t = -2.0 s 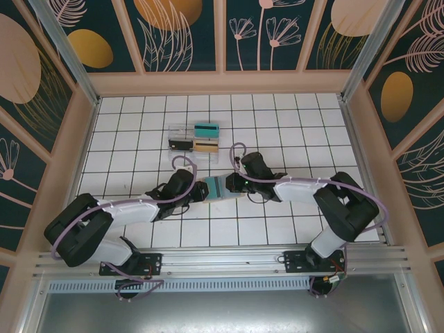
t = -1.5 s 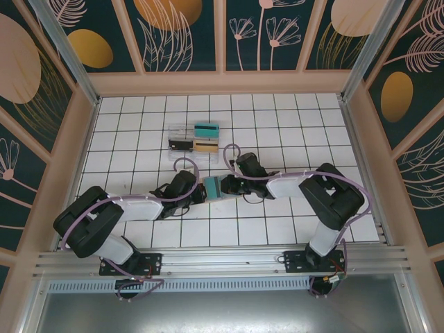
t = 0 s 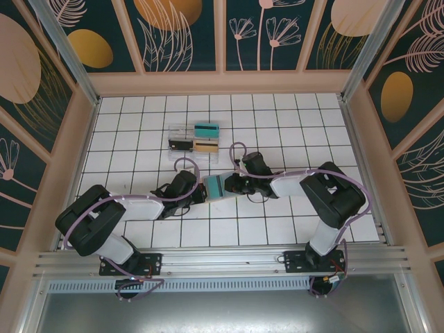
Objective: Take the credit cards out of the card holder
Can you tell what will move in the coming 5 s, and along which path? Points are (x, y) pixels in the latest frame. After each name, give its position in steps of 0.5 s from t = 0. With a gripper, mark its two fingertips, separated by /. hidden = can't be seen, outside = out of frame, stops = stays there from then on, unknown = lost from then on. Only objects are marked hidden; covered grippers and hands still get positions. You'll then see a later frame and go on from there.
teal credit card: (215, 187) (214, 187) (213, 187) (220, 184) (224, 184) (226, 187) (231, 178) (237, 167) (218, 147) (207, 136) (205, 133)
robot's left gripper: (204, 191)/(205, 191) (205, 191)/(205, 191) (205, 191)/(205, 191) (204, 191)/(205, 191) (204, 191)/(205, 191) (204, 191)/(204, 191) (204, 192)/(204, 192) (201, 189)/(203, 189) (171, 180)/(190, 175) (156, 187)/(175, 181) (153, 190)/(172, 184)
robot's right gripper: (225, 186)/(227, 186) (220, 186)/(224, 187) (221, 186)/(221, 186) (228, 183)/(228, 183) (231, 183)/(232, 183) (233, 187)/(234, 187) (242, 185)/(242, 185) (251, 176)/(251, 176) (222, 143)/(222, 143) (204, 126)/(204, 125) (209, 132)/(209, 131)

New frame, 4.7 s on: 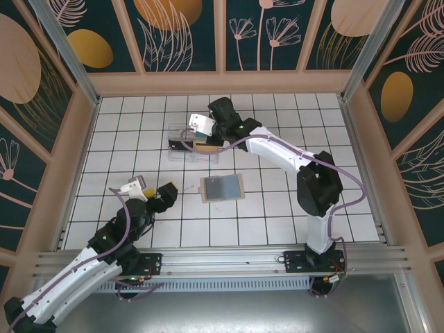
robot's left gripper: (153, 189)/(172, 183) (153, 191)/(172, 184) (153, 191)/(172, 185) (153, 192)/(172, 186) (153, 192)/(172, 186) (153, 192)/(172, 186) (153, 192)/(172, 186) (152, 192)/(172, 186) (152, 192)/(172, 186) (152, 192)/(172, 186) (160, 196)/(179, 190)
robot's right gripper: (207, 129)/(207, 129) (209, 131)/(209, 131) (209, 128)/(209, 127) (208, 124)/(208, 124) (207, 129)/(207, 129) (208, 130)/(208, 128) (208, 126)/(208, 125) (208, 126)/(208, 125) (210, 126)/(211, 121) (210, 122)/(214, 114) (221, 133)/(229, 128)

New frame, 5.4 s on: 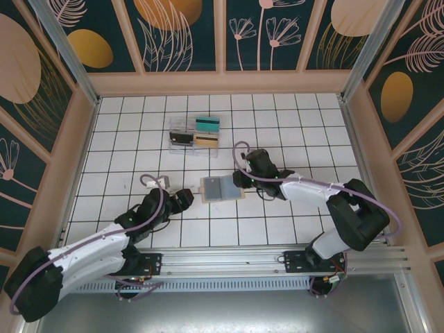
robot's left gripper: (176, 197)/(190, 192) (197, 192)/(203, 190) (203, 193)/(209, 192) (206, 191)/(210, 190) (205, 193)/(209, 191) (203, 191)/(207, 189) (204, 193)/(208, 192) (206, 193)/(216, 190) (206, 193)/(218, 189) (208, 190)/(220, 187) (201, 190)/(215, 186)
robot's right gripper: (236, 176)/(243, 175) (240, 189)/(245, 189) (238, 190)/(243, 190) (238, 190)/(243, 190) (237, 190)/(242, 190) (237, 190)/(242, 190) (237, 190)/(242, 190) (237, 190)/(241, 190) (236, 190)/(241, 190) (236, 190)/(240, 190) (238, 187)/(245, 187)

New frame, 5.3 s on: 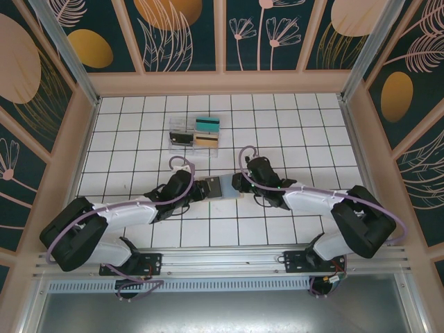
black credit card: (214, 187) (213, 187) (212, 188) (213, 188) (215, 187) (215, 187) (214, 187) (215, 187) (219, 187) (222, 186) (226, 184)
robot's right gripper: (234, 179)/(240, 180) (220, 182)/(223, 183) (219, 184)/(222, 185) (218, 185)/(219, 185) (222, 185)/(223, 185) (224, 185)/(227, 185) (219, 184)/(223, 185) (219, 185)/(220, 185) (224, 185)/(225, 185) (228, 184)/(229, 184) (233, 180)/(233, 180)

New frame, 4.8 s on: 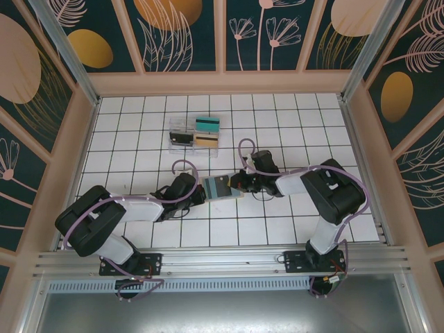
black credit card: (223, 186) (230, 182) (239, 179) (225, 154) (196, 137) hidden hidden hidden hidden hidden (182, 138)
robot's left gripper: (203, 192)/(203, 192) (203, 192)/(203, 192) (198, 193)/(202, 192) (171, 175)/(191, 168) (146, 184)/(165, 175) (141, 189)/(160, 179) (140, 189)/(160, 179) (139, 189)/(159, 179) (139, 189)/(159, 179) (139, 189)/(159, 179) (148, 189)/(167, 181)
robot's right gripper: (230, 183)/(230, 183) (237, 178)/(237, 178) (244, 175)/(244, 175) (230, 151)/(230, 151) (188, 133)/(188, 132) (183, 138)/(183, 138) (180, 134)/(180, 134) (181, 139)/(181, 139) (182, 140)/(183, 134) (185, 134)/(187, 126) (200, 131)/(207, 125)

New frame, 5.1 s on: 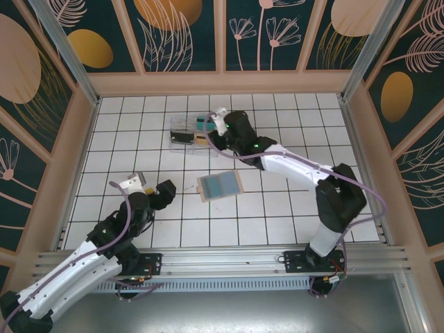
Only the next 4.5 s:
robot's left gripper: (153, 189)/(170, 182) (184, 192)/(191, 189) (198, 194)/(203, 191) (202, 194)/(206, 192) stops
robot's right gripper: (209, 134)/(216, 129) (238, 179)/(244, 178) (238, 185)/(243, 185) (237, 186)/(241, 186) (236, 188)/(241, 188) (235, 189)/(240, 189) (240, 182)/(247, 182) (238, 188)/(244, 188) stops

